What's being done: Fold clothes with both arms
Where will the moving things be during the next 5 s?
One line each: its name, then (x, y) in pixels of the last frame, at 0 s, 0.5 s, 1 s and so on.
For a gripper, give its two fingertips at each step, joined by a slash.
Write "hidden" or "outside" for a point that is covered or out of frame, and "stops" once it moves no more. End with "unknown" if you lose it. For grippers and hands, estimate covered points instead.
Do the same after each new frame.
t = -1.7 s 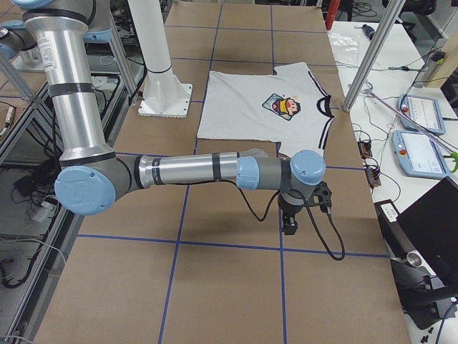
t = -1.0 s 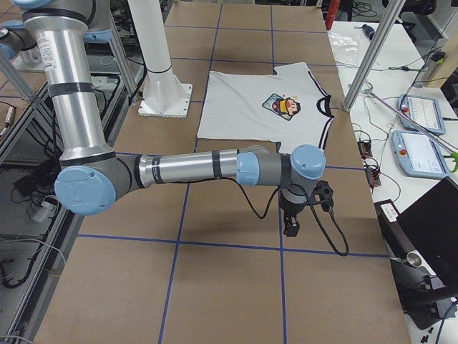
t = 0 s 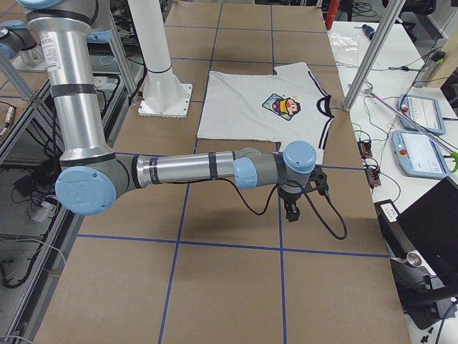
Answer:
robot's right gripper: (282, 185)/(289, 207) (303, 162)/(306, 182) (317, 149)/(316, 166) (324, 154)/(321, 169) (324, 159)/(322, 167) (324, 160)/(324, 160) (321, 135)/(321, 135) (319, 120)/(319, 120) (322, 123)/(322, 123) (321, 110)/(317, 121) (309, 100)/(303, 115)

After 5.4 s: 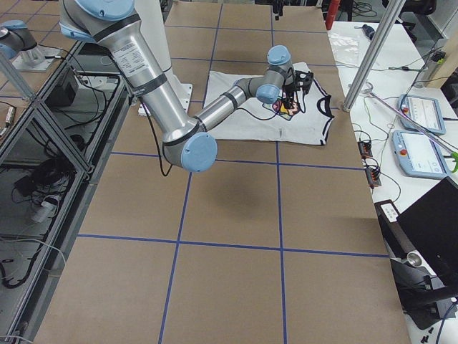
robot's left gripper: (281, 20)/(278, 24) (295, 42)/(294, 47) (301, 53)/(301, 58) (302, 60)/(302, 64) (303, 63)/(302, 66) (304, 65)/(304, 65) (306, 67)/(306, 67) (301, 81)/(301, 81) (306, 83)/(306, 83) (308, 83)/(308, 84) (302, 79)/(303, 82)
robot's right gripper: (297, 91)/(291, 108) (283, 88)/(277, 107) (281, 89)/(275, 107) (281, 89)/(275, 108) (281, 91)/(275, 109) (281, 93)/(275, 111) (282, 92)/(276, 110) (282, 96)/(276, 114) (282, 99)/(277, 116) (283, 98)/(277, 115) (270, 95)/(264, 111)

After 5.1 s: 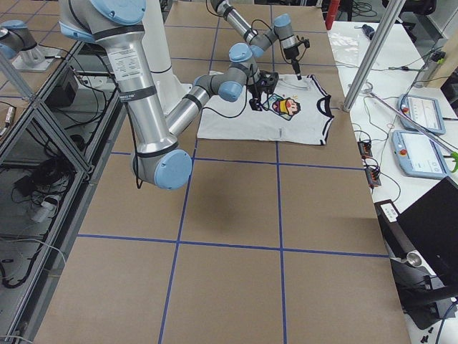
robot's left gripper: (299, 78)/(300, 81) (276, 68)/(276, 68) (272, 66)/(272, 65) (272, 66)/(272, 65) (272, 66)/(272, 65) (272, 66)/(272, 65) (272, 66)/(272, 65) (272, 66)/(272, 65) (272, 66)/(272, 65) (255, 63)/(256, 65) (231, 66)/(233, 71)
robot's right gripper: (267, 94)/(261, 110) (234, 99)/(225, 112) (216, 112)/(205, 123) (209, 121)/(199, 130) (205, 127)/(195, 135) (204, 130)/(195, 138) (203, 132)/(195, 138) (200, 134)/(198, 136) (199, 129)/(199, 130) stops

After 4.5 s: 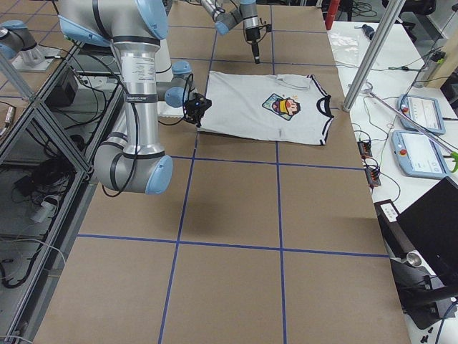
white printed T-shirt: (265, 107) (265, 107) (265, 107) (265, 107) (265, 107) (263, 107) (260, 105) (260, 105) (261, 105) (268, 105) (275, 105)
robot's left gripper: (255, 63)/(256, 65) (231, 66)/(232, 71) (211, 69)/(213, 74) (208, 72)/(210, 76) (211, 72)/(212, 75) (212, 73)/(212, 73) (206, 67)/(206, 67) (197, 57)/(197, 58) (217, 54)/(217, 54) (250, 56)/(250, 56) (267, 57)/(268, 57)
robot's right gripper: (199, 127)/(199, 127) (200, 127)/(199, 128) (201, 126)/(200, 127) (201, 127)/(200, 127) (201, 127)/(200, 127) (201, 127)/(200, 127) (198, 124)/(197, 125) (189, 114)/(188, 114) (213, 116)/(212, 116) (255, 121)/(254, 121) (282, 123)/(282, 123)

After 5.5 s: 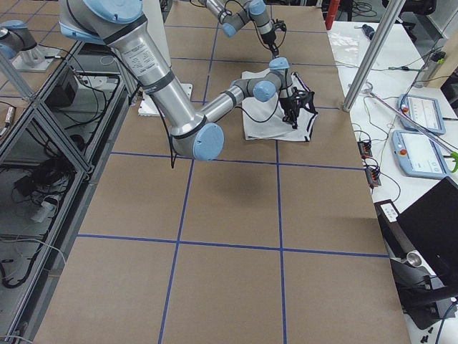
robot's left gripper: (278, 61)/(278, 61) (287, 65)/(287, 65) (289, 68)/(289, 69) (290, 70)/(290, 70) (289, 69)/(289, 69) (288, 68)/(289, 69) (286, 67)/(288, 69) stops
robot's right gripper: (295, 128)/(295, 128) (300, 132)/(299, 132) (300, 134)/(300, 135) (301, 134)/(301, 134) (302, 132)/(302, 133) (304, 131)/(303, 133) (295, 123)/(292, 128) (271, 125)/(265, 132) (257, 133)/(250, 140) (253, 133)/(246, 141) (250, 136)/(249, 137)

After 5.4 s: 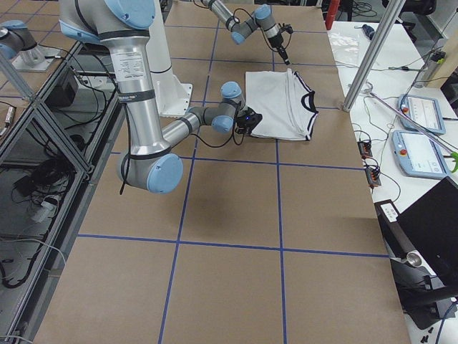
white printed T-shirt: (279, 105) (256, 111) (234, 116) (215, 120) (214, 120) (214, 120) (214, 120) (215, 120) (221, 116) (226, 113) (230, 110)
robot's left gripper: (287, 63)/(288, 65) (284, 59)/(285, 60) (271, 56)/(273, 57) (252, 63)/(255, 64) (232, 73)/(235, 75) (224, 78)/(227, 82) (222, 80)/(224, 83) (222, 81)/(224, 84) (223, 81)/(225, 84) (229, 80)/(229, 81) (260, 75)/(260, 75)
robot's right gripper: (249, 133)/(249, 133) (229, 122)/(229, 123) (182, 114)/(182, 115) (160, 115)/(159, 115) (194, 109)/(183, 116) (232, 102)/(220, 113) (241, 101)/(230, 113) (242, 102)/(231, 113) (242, 102)/(231, 114) (242, 101)/(231, 113) (244, 97)/(233, 109)

